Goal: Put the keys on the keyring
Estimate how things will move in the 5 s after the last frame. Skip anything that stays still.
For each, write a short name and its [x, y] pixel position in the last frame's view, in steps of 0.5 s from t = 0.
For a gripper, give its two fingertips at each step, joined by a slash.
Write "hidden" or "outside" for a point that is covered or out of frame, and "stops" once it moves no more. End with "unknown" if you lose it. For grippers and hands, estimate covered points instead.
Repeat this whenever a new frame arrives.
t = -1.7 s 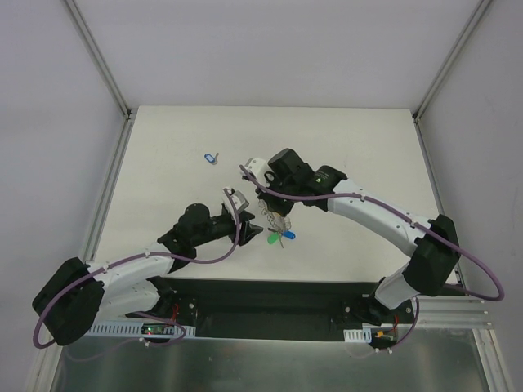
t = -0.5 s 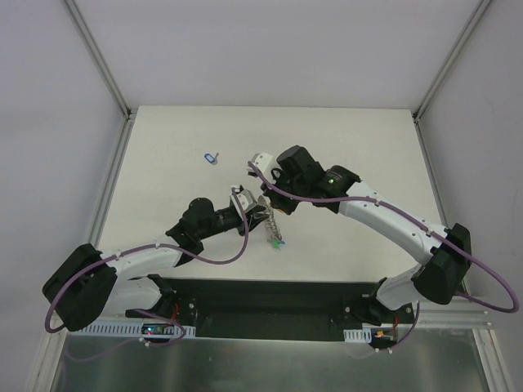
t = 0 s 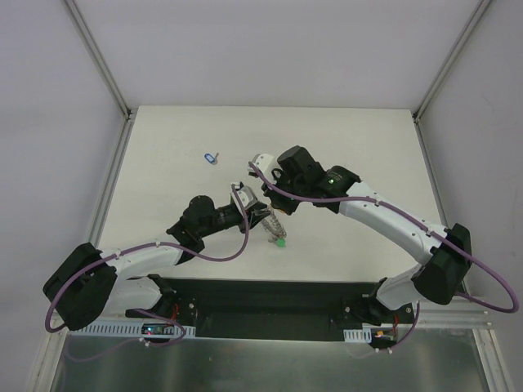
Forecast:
metal disc keyring: [273, 220] [274, 220] [275, 219] [273, 217] [267, 215] [272, 212] [285, 214] [281, 219] [272, 220] [280, 214] [275, 214]
key with yellow tag: [279, 210] [279, 209] [280, 209] [282, 207] [285, 205] [289, 205] [290, 206] [288, 206] [286, 206] [285, 205] [289, 203]
key with green tag: [279, 242] [281, 240] [284, 238] [286, 233] hidden hidden [322, 219] [303, 222] [288, 228] [300, 221] [298, 221]
key with solid blue tag: [277, 240] [279, 239] [282, 237] hidden hidden [283, 221] [306, 223] [303, 225] [286, 230] [301, 219] [298, 221]
robot's left gripper: [268, 206]/[271, 211] [269, 206]/[271, 210] [270, 206]/[271, 206] [267, 200]/[267, 201] [263, 200]/[263, 201] [263, 201]/[269, 212] [274, 198]/[281, 211] [276, 198]/[281, 209] [277, 200]/[281, 207] [278, 199]/[280, 201] [278, 200]/[278, 200]
robot's right gripper: [274, 205]/[274, 205] [274, 205]/[274, 205] [274, 205]/[274, 205] [281, 200]/[281, 200] [285, 201]/[285, 201] [287, 199]/[287, 199] [286, 198]/[286, 198] [285, 200]/[285, 200] [283, 201]/[283, 201] [282, 202]/[282, 202] [289, 197]/[289, 197]

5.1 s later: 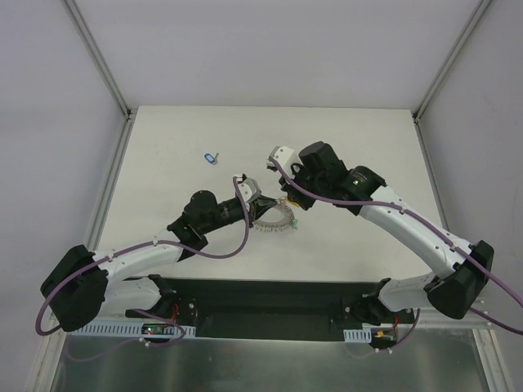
metal disc keyring: [272, 216] [305, 210] [280, 215] [290, 223] [290, 217] [288, 217] [286, 217] [283, 216] [279, 216] [274, 218] [270, 220]
key with yellow tag: [290, 202] [300, 202] [301, 203] [297, 207] [295, 207] [295, 208] [294, 208] [295, 208] [295, 207] [293, 208] [292, 211]
key with green tag: [294, 224] [328, 223] [290, 235] [313, 223] [315, 214] [307, 220] [299, 227] hidden hidden hidden hidden
key with solid blue tag: [293, 225] [332, 218] [281, 232] [310, 224] [314, 214] [306, 221] [297, 228] hidden hidden [288, 220] [286, 222]
robot's left gripper: [276, 199]/[277, 200] [271, 199]/[271, 200] [279, 198]/[284, 209] [285, 198]/[292, 212] [286, 197]/[291, 208] [286, 195]/[292, 208] [284, 200]/[288, 207] [286, 203]/[288, 205] [286, 204]/[286, 205] [282, 205]/[282, 206] [280, 210]/[280, 211]
robot's right gripper: [291, 197]/[291, 197] [301, 199]/[301, 199] [299, 200]/[299, 200] [293, 200]/[293, 200] [290, 201]/[290, 201] [288, 202]/[288, 202] [289, 201]/[289, 201] [289, 201]/[289, 201] [292, 201]/[292, 201] [292, 200]/[292, 200] [290, 205]/[290, 205]

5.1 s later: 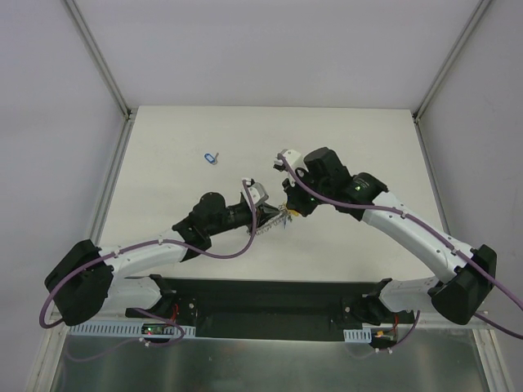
metal disc keyring: [270, 220] [288, 226] [289, 227] [290, 225] stops
key with yellow tag: [292, 212] [289, 219] [289, 217] [283, 220] [281, 220] [281, 220] [281, 220] [281, 221] [282, 221] [283, 222] [287, 220]
key with green tag: hidden [308, 226] [296, 248] stops
key with solid blue tag: [285, 223] [304, 229] [301, 255] [304, 249] stops
robot's left gripper: [279, 209]/[279, 210] [275, 207]/[279, 212] [268, 207]/[279, 223] [260, 214]/[271, 229] [265, 214]/[273, 226] [271, 213]/[276, 221] [276, 214]/[278, 218] [278, 216]/[279, 218] stops
robot's right gripper: [288, 205]/[288, 205] [283, 214]/[283, 214] [286, 211]/[286, 211] [280, 215]/[280, 215] [277, 214]/[277, 214] [277, 214]/[277, 214] [276, 215]/[276, 215] [277, 215]/[277, 215] [279, 215]/[279, 215] [279, 215]/[279, 215] [284, 214]/[284, 214]

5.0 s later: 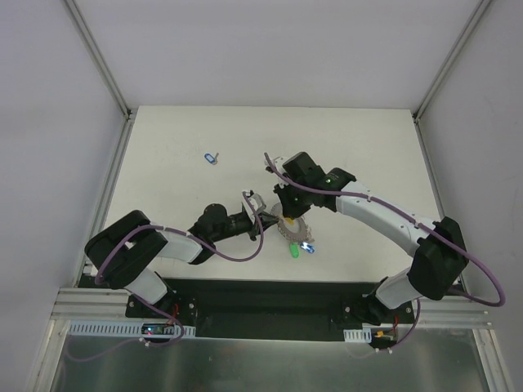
metal disc keyring: [293, 223] [289, 223] [285, 224] [305, 216] [310, 217] [310, 219] [309, 219] [309, 219] [311, 216] [306, 216] [303, 220]
key with yellow tag: [288, 220] [288, 220] [283, 225] [295, 218] [301, 219] [301, 221] [299, 221] [299, 221] [300, 221] [306, 217] [301, 228]
key with green tag: [294, 250] [292, 247] [289, 249] [289, 239] [300, 235] [304, 234] [303, 234] [303, 234] [308, 234] [302, 236] [301, 238]
key with solid blue tag: [307, 247] [304, 246] [301, 247] [305, 244] [320, 238] [328, 235] [329, 235] [329, 235] [327, 232] [321, 234] [322, 236]
robot's left gripper: [279, 219]/[279, 219] [277, 216]/[277, 217] [275, 217]/[275, 218] [272, 215]/[272, 216] [272, 212]/[277, 221] [282, 212]/[286, 222] [286, 216]/[290, 224] [292, 212]/[295, 220] [295, 216]/[295, 217] [292, 216]/[292, 216] [288, 220]/[288, 221]
robot's right gripper: [285, 214]/[285, 214] [287, 215]/[287, 215] [282, 220]/[282, 220] [289, 215]/[289, 215] [298, 213]/[298, 213] [297, 217]/[297, 217] [295, 216]/[295, 216] [295, 216]/[295, 216] [295, 216]/[295, 216] [305, 212]/[305, 212] [298, 223]/[298, 223]

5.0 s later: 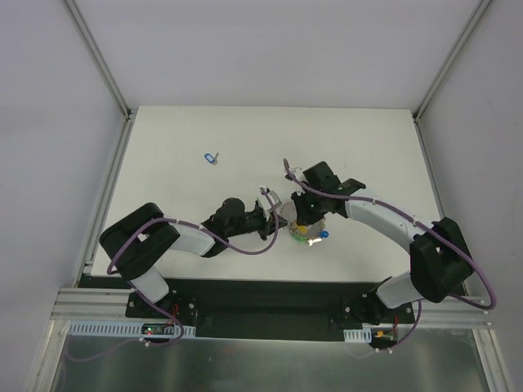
robot's left gripper: [288, 220]/[288, 221] [285, 232]/[285, 233] [284, 237]/[285, 237] [287, 234]/[293, 243] [290, 227]/[298, 231] [289, 234]/[296, 237] [290, 234]/[296, 236] [290, 235]/[295, 237] [290, 236]/[291, 236] stops
robot's right gripper: [298, 223]/[298, 223] [296, 228]/[296, 228] [295, 234]/[301, 230] [302, 223]/[312, 218] [322, 214]/[338, 212] [327, 218]/[343, 216] [327, 219]/[343, 217] [326, 221]/[342, 218] [320, 220]/[335, 218] [302, 217]/[314, 212] [292, 226]/[300, 222]

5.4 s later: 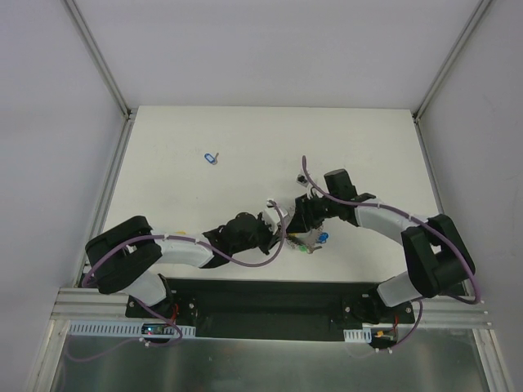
metal disc keyring: [300, 225] [299, 225] [298, 225] [297, 224] [295, 223] [298, 223] [304, 221] [310, 218] [325, 214] stops
key with yellow tag: [293, 234] [292, 232] [291, 231] [290, 229] [290, 227] [292, 226] [298, 223] [304, 217] [318, 210] stops
key with green tag: [303, 247] [301, 247] [299, 247] [298, 246] [298, 244] [297, 241] [298, 239] [299, 237] [298, 226] stops
robot's left gripper: [285, 234]/[286, 235] [283, 234]/[283, 234] [281, 232]/[281, 232] [280, 230]/[281, 230] [277, 226]/[277, 226] [279, 222]/[280, 223] [286, 220]/[286, 221] [274, 208]/[288, 222] [211, 188]/[239, 191] [129, 190]/[160, 189] [115, 196]/[151, 194]
robot's right gripper: [286, 230]/[292, 226] [285, 230]/[287, 229] [285, 230]/[287, 229] [283, 228]/[287, 226] [284, 225]/[284, 225] [288, 223]/[288, 223] [292, 217]/[292, 217] [303, 206]/[303, 206] [299, 198]/[316, 194] [370, 162]/[403, 169] [391, 187]/[425, 198]

